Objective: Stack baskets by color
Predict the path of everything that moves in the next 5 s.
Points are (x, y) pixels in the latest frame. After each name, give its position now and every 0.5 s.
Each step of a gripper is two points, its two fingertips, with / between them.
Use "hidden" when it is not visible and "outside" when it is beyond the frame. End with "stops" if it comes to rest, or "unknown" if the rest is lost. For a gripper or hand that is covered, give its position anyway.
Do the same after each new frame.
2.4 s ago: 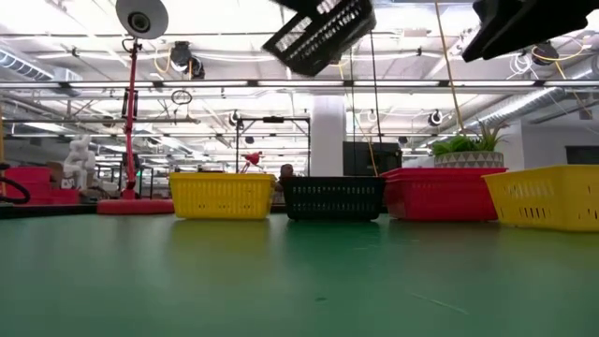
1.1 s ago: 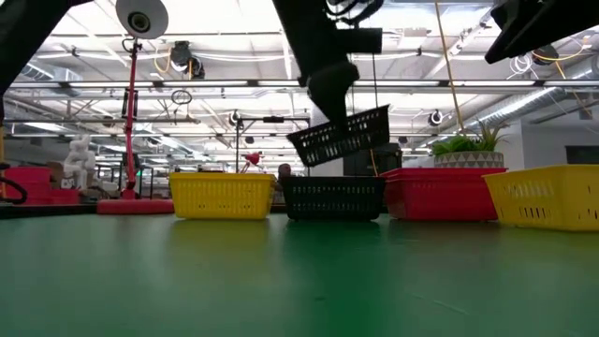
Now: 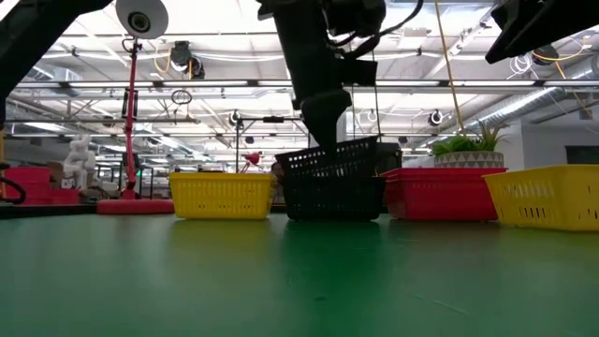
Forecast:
black plastic basket: (329, 164) (329, 168) (334, 171) (335, 176) (335, 176) (332, 177) (331, 172) (327, 155) (322, 154) (324, 171) (329, 191)
robot's left gripper: (333, 158)/(334, 158) (334, 161)/(334, 161) (344, 157)/(345, 158) (340, 158)/(342, 160) (337, 168)/(340, 173) (337, 176)/(337, 176) (337, 172)/(337, 173) (330, 155)/(331, 155) (327, 153)/(328, 153) (327, 153)/(331, 154) (337, 139)/(342, 139)

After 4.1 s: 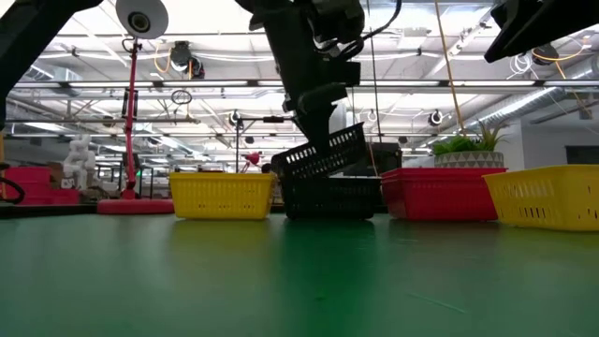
black plastic basket: (321, 154) (325, 175) (329, 195) stops
robot's left gripper: (327, 154)/(328, 154) (327, 152)/(332, 154) (343, 127)/(348, 126) (360, 108)/(362, 108) (352, 124)/(355, 125) (341, 161)/(348, 168) (334, 183)/(339, 191) (338, 184)/(339, 192) (339, 164)/(341, 171) (340, 110)/(342, 111) (341, 109)/(342, 110)
robot's right gripper: (500, 66)/(484, 71) (500, 66)/(484, 71) (508, 65)/(491, 74) (580, 110)/(550, 121) outside outside/(589, 141) outside/(591, 140) outside/(591, 140) outside outside outside

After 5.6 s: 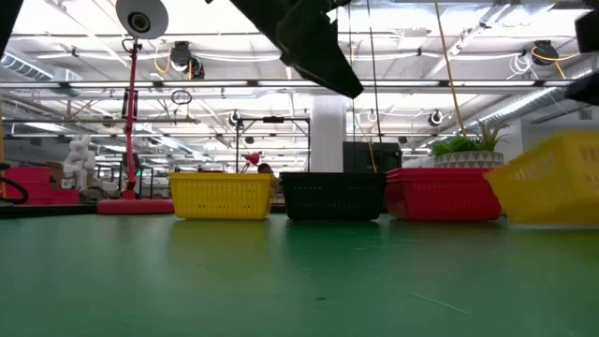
yellow plastic basket: (560, 180) (531, 145) (475, 126) (427, 111) (413, 113) (408, 114) (402, 115) (354, 108) (305, 101) (256, 95) (241, 117)
robot's left gripper: (357, 93)/(360, 90) (378, 54)/(384, 42) (396, 11)/outside (372, 36)/(381, 10) (370, 65)/(380, 47) (375, 88)/(383, 80) (380, 82)/(380, 81) (353, 82)/(353, 81) (294, 76)/(294, 76) (236, 71)/(236, 70) (205, 106)/(204, 106)
robot's right gripper: outside (593, 141)/(592, 141) (487, 100)/(487, 101) (441, 110)/(440, 110) (423, 113)/(423, 113) (418, 111)/(417, 111) (416, 111)/(415, 111) (394, 66)/(387, 72) outside outside outside

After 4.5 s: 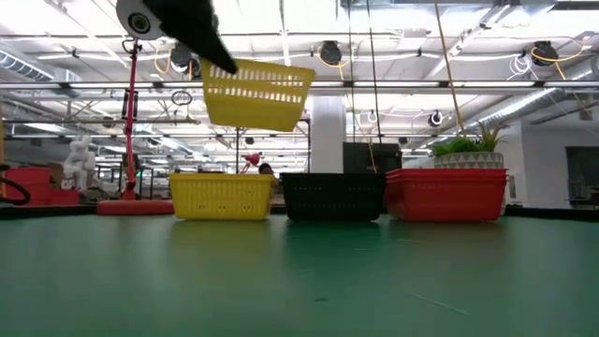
yellow plastic basket: (256, 95) (241, 117) (225, 139) (225, 140) (224, 152) (223, 160) (223, 168) (222, 177) (219, 185) (218, 191) (218, 191)
robot's left gripper: (236, 71)/(236, 70) (205, 106)/(204, 106) (203, 127)/(203, 128) (203, 129)/(203, 129) (203, 141)/(202, 142) (203, 145)/(203, 146) (208, 155)/(207, 155) (199, 163)/(198, 164) (201, 162)/(197, 165) (206, 126)/(204, 126) (206, 52)/(202, 46)

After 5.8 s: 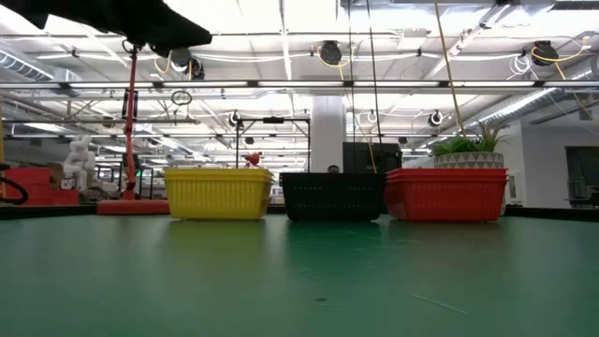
robot's left gripper: (212, 37)/(209, 34) (210, 62)/(210, 62) (211, 67)/(211, 66) (213, 63)/(213, 63) (213, 65)/(213, 64) (212, 69)/(211, 69) (209, 68)/(209, 67) (200, 67)/(199, 67) (182, 83)/(182, 83) (160, 100)/(160, 100) (159, 97)/(158, 96)
robot's right gripper: outside (506, 12)/(506, 12) (510, 24)/(510, 24) (501, 62)/(501, 62) (496, 92)/(496, 92) (494, 95)/(494, 95) (496, 79)/(496, 79) (472, 95)/(472, 95) (471, 100)/(471, 100) (470, 78)/(470, 78) (470, 77)/(470, 77)

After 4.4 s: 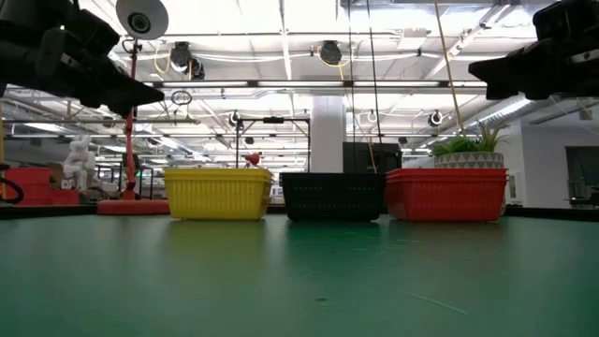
robot's left gripper: (164, 97)/(163, 97) (159, 97)/(158, 97) (158, 101)/(158, 101) (154, 102)/(154, 102) (148, 76)/(148, 76) (144, 90)/(144, 90) stops

